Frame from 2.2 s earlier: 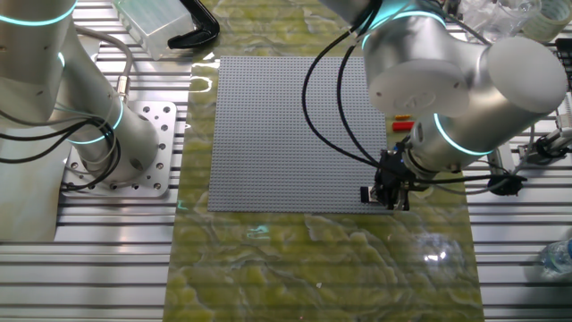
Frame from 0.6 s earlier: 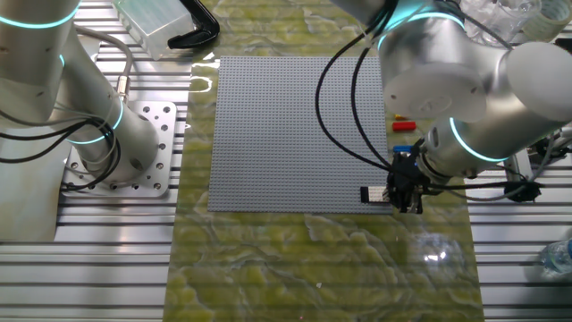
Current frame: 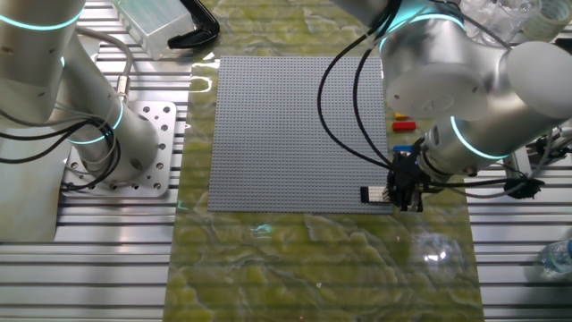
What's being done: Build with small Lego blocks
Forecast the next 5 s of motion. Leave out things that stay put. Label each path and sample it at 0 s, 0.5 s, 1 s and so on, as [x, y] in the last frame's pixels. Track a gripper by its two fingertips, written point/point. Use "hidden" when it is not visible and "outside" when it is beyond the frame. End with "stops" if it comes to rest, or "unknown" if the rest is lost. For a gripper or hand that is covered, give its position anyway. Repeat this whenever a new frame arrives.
gripper: [386, 196]/[386, 196] [387, 196]/[387, 196] [384, 194]/[384, 194] [379, 193]/[379, 193] [377, 188]/[377, 188] [378, 187]/[378, 187] [378, 188]/[378, 188] [378, 190]/[378, 190] [380, 194]/[380, 194] stops

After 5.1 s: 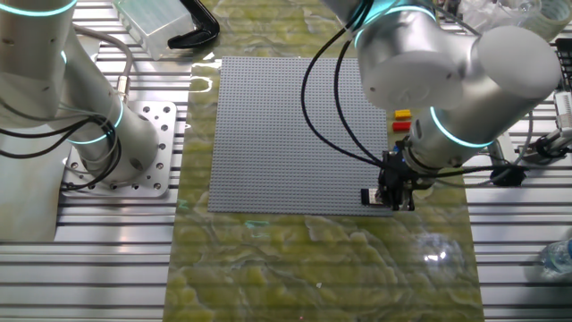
gripper: [379, 198]/[379, 198] [374, 199]/[374, 199] [372, 198]/[372, 198] [372, 198]/[372, 198] [373, 196]/[373, 196] [377, 185]/[377, 185] [384, 159]/[384, 159] [383, 147]/[383, 147] stops

